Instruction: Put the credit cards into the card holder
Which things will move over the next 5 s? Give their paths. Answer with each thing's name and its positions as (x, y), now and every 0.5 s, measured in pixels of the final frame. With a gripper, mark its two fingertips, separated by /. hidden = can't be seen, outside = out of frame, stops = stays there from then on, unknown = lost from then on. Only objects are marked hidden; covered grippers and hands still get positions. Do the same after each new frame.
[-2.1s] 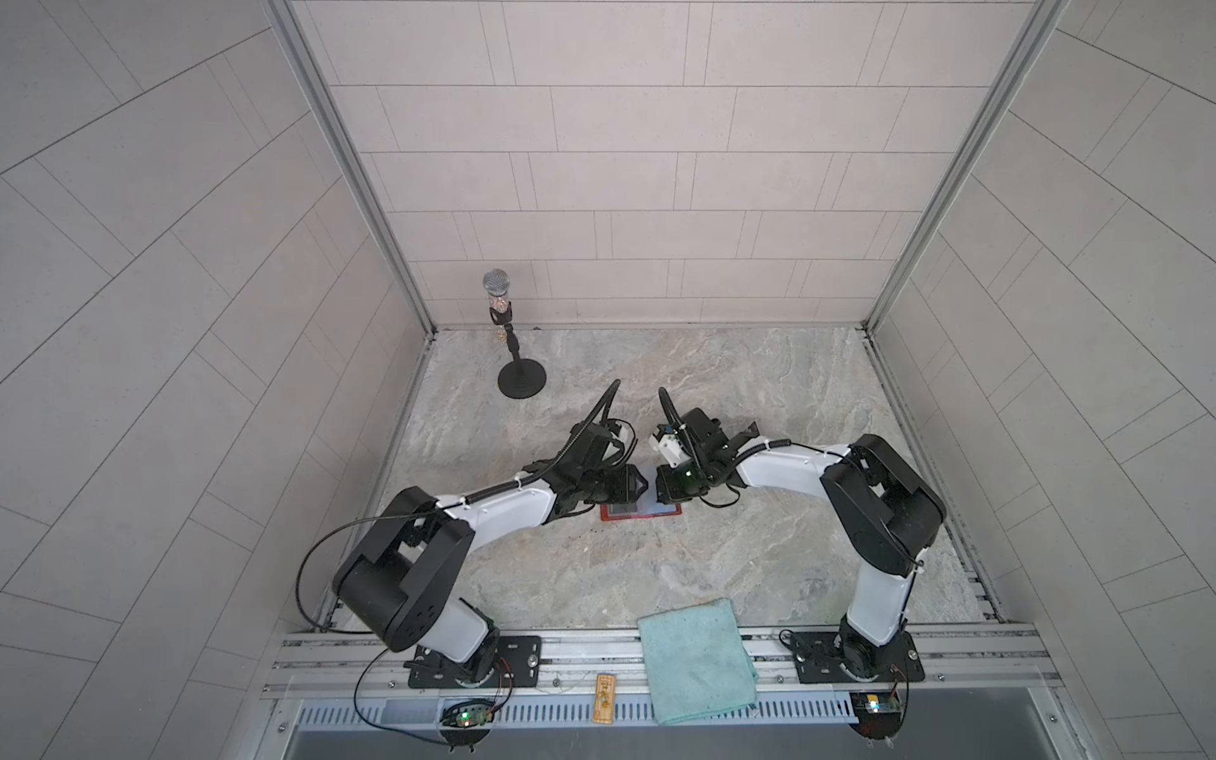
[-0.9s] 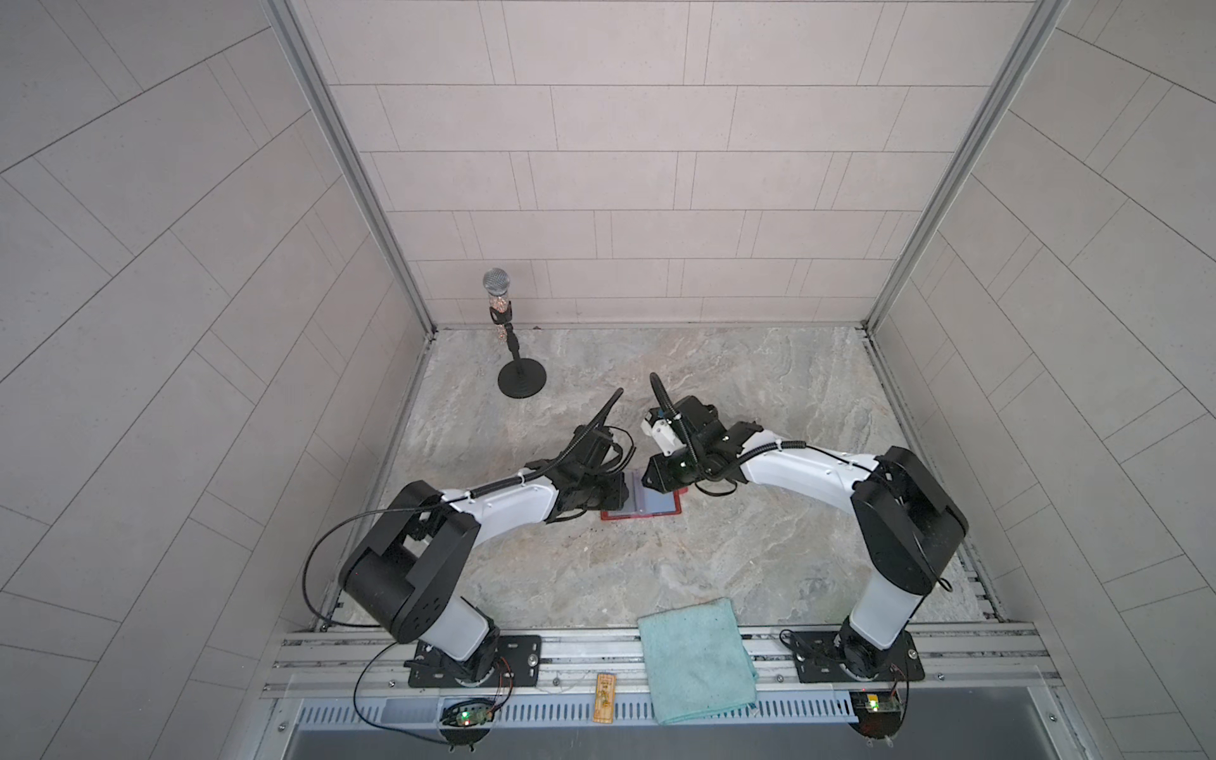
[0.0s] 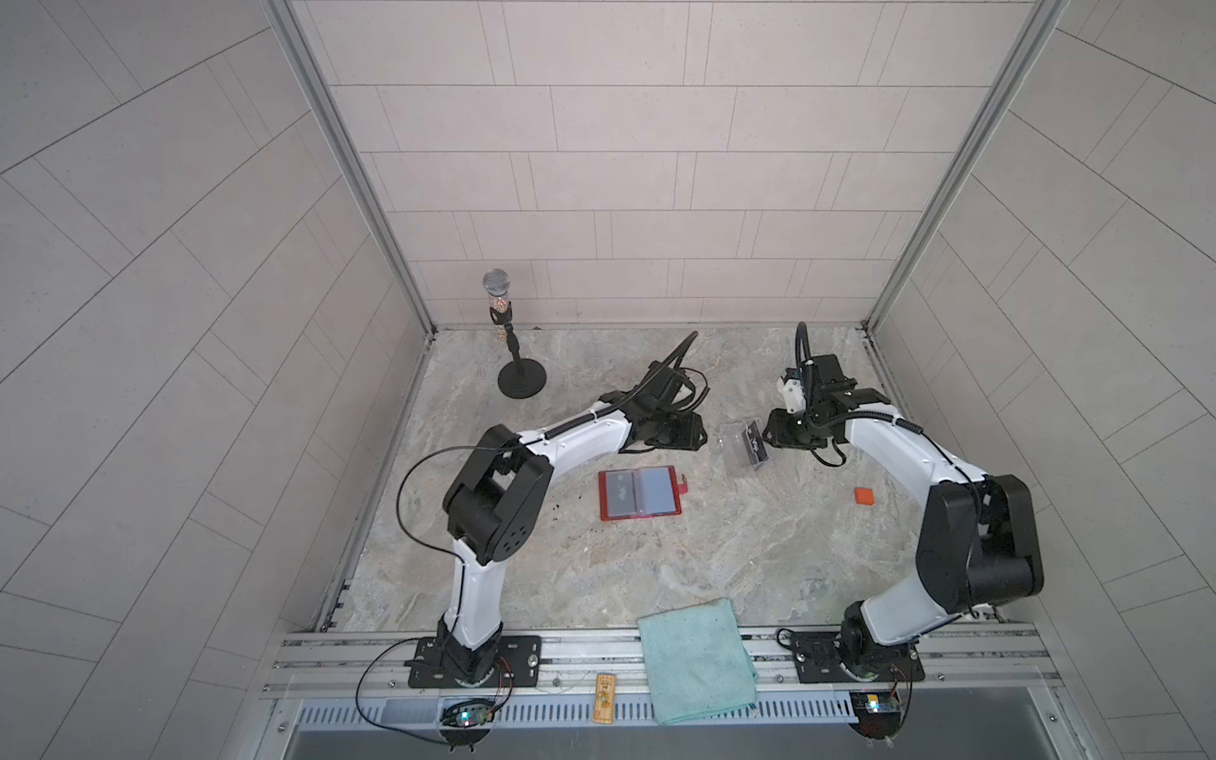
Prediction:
left gripper: (705, 445)/(705, 435) (736, 445)/(735, 435) (741, 447)/(739, 438) (739, 450)/(737, 441) stops

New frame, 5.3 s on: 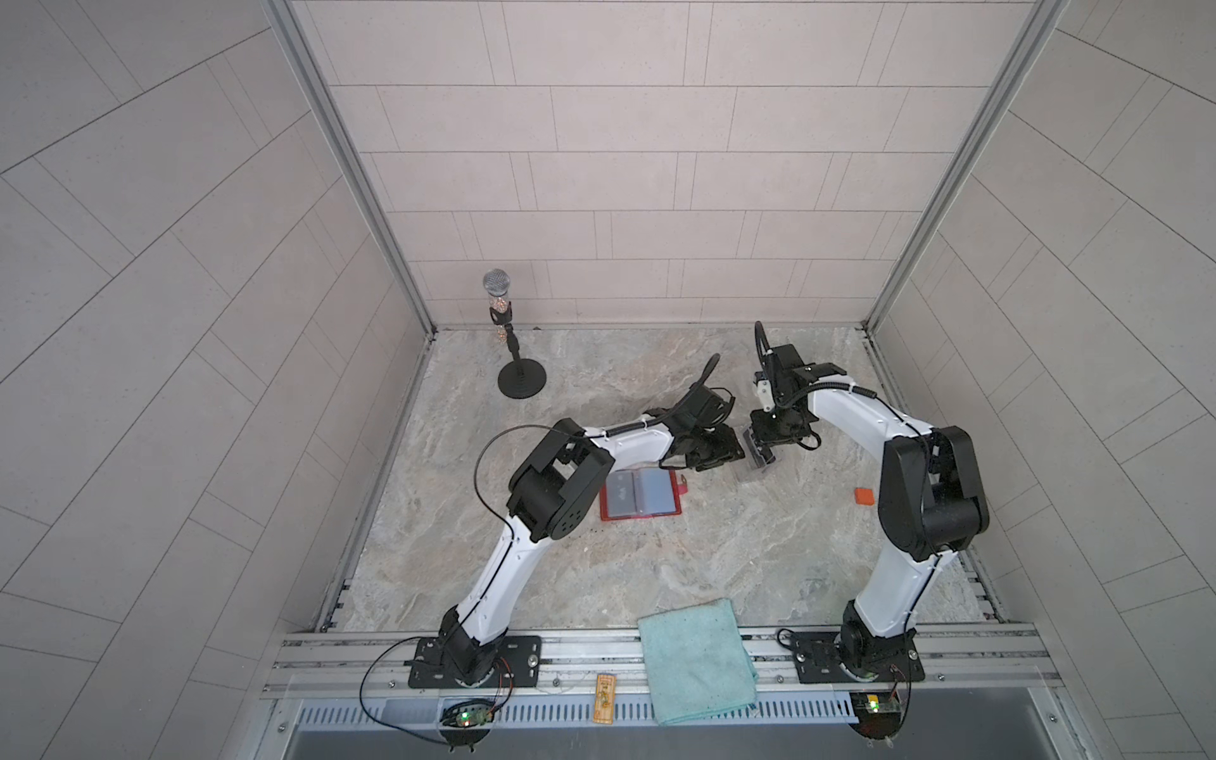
black credit card: (760, 446) (760, 446) (760, 445) (762, 443) (763, 441) (765, 439) (773, 428) (759, 431) (729, 441) (694, 456) (677, 472)
left gripper: (743, 458)/(741, 450) (745, 456)/(743, 448) (745, 456)/(743, 448) (745, 456)/(743, 448) (745, 456)/(743, 448) (745, 456)/(743, 448) (746, 456)/(744, 448) (705, 449)/(705, 439) (649, 465)/(649, 453) (613, 497)/(613, 487) (614, 501)/(614, 492)
right gripper: (760, 445)/(754, 435) (760, 445)/(754, 435) (760, 446)/(754, 437) (761, 446)/(756, 438) (762, 445)/(758, 439) (763, 442)/(760, 436) (774, 430)/(772, 423) (764, 434)/(762, 427) (735, 444)/(733, 439) (700, 458)/(698, 453) (683, 473)/(681, 468)

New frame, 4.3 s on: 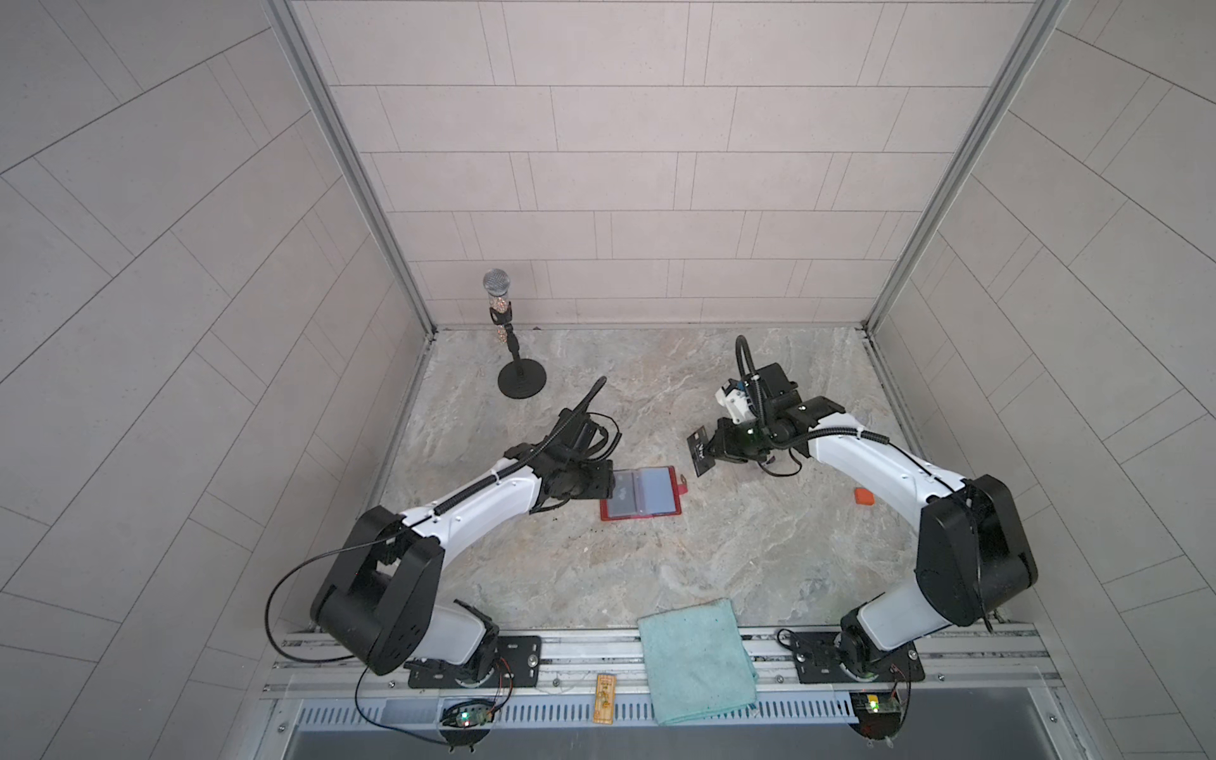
black credit card: (701, 450) (684, 465) (667, 481) (656, 492) (649, 492) stops
right gripper: (707, 452)/(705, 446) (690, 467)/(688, 462) (673, 483)/(671, 477) (662, 492)/(660, 486) (656, 492)/(654, 487) stops

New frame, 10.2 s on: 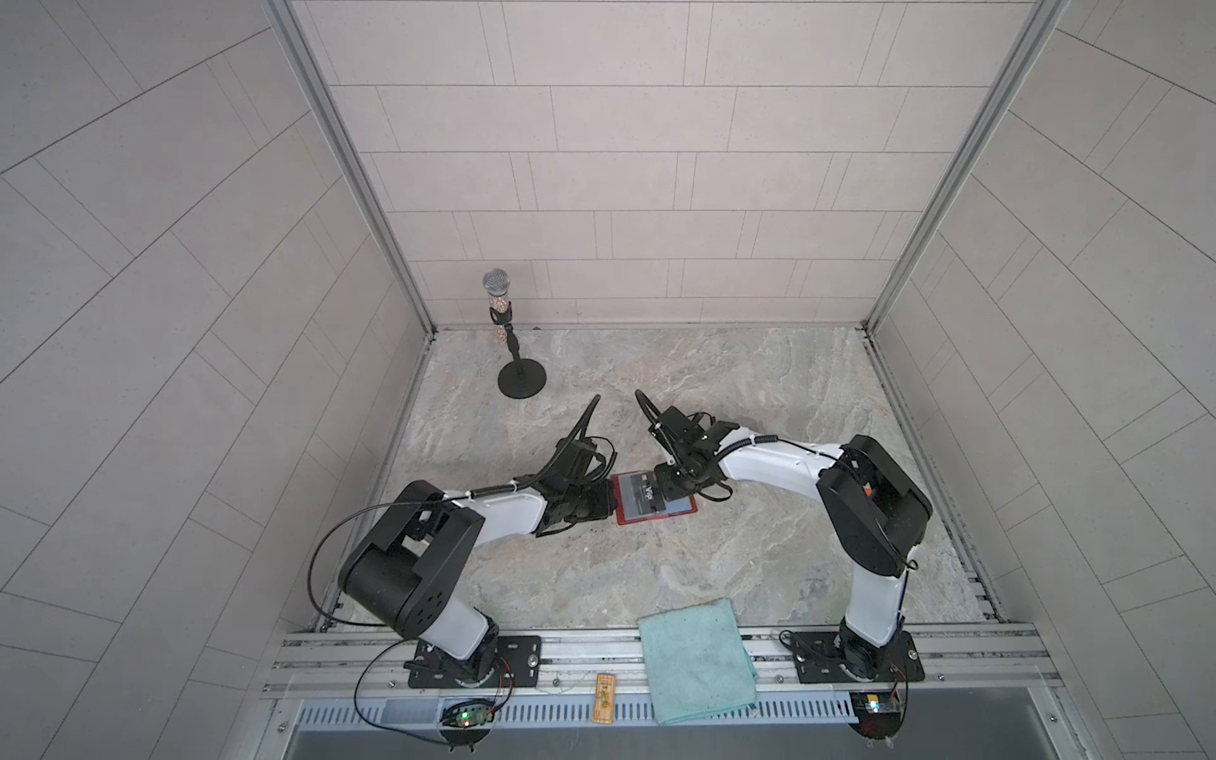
left gripper: (616, 511)/(616, 503) (616, 511)/(616, 503) (616, 511)/(616, 503) (614, 503)/(614, 494) (629, 495)/(630, 485) (652, 492)/(654, 484) (661, 494)/(662, 486) (661, 493)/(661, 486) (657, 490)/(659, 483) (657, 490)/(659, 483) (629, 486)/(633, 471)

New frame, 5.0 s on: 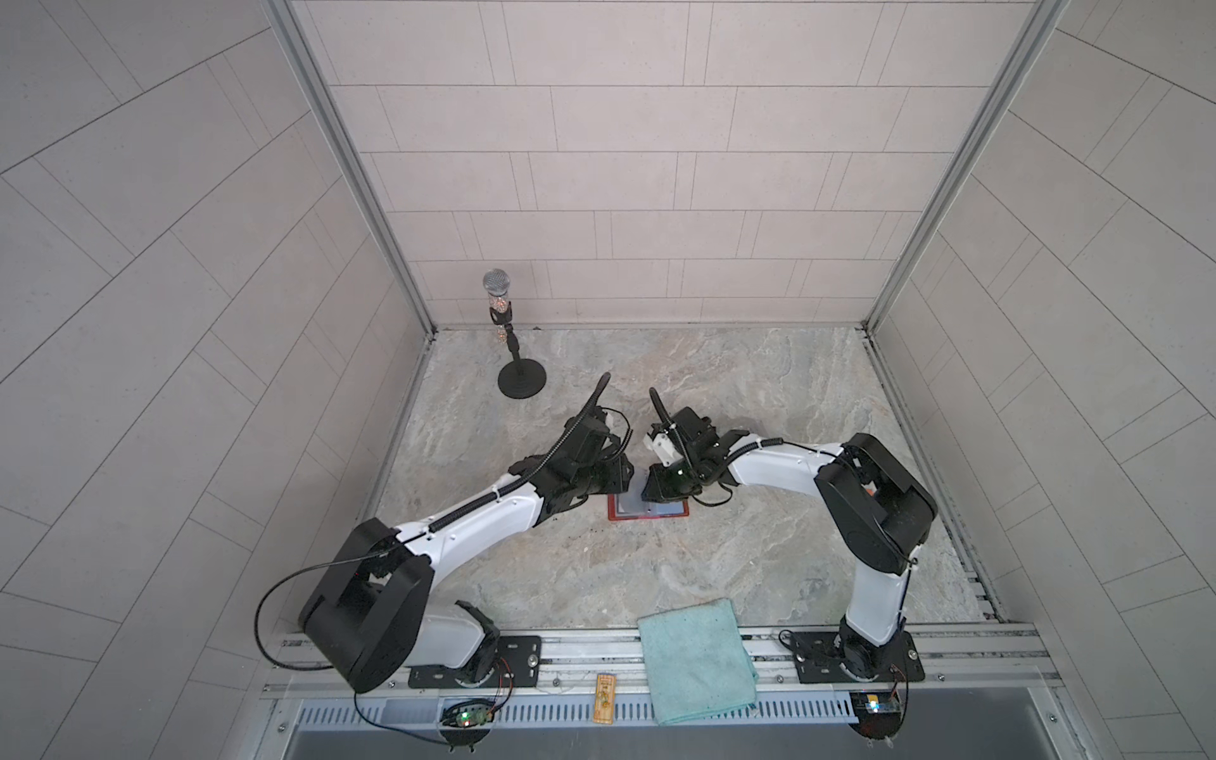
left gripper: (629, 486)/(633, 471) (656, 476)/(659, 462) (683, 465)/(686, 452) (712, 455)/(713, 444) (737, 450)/(737, 441) stops
right gripper: (646, 500)/(642, 494) (684, 477)/(680, 470) (722, 455)/(717, 445) (756, 439)/(751, 427) (768, 446)/(762, 435) stops

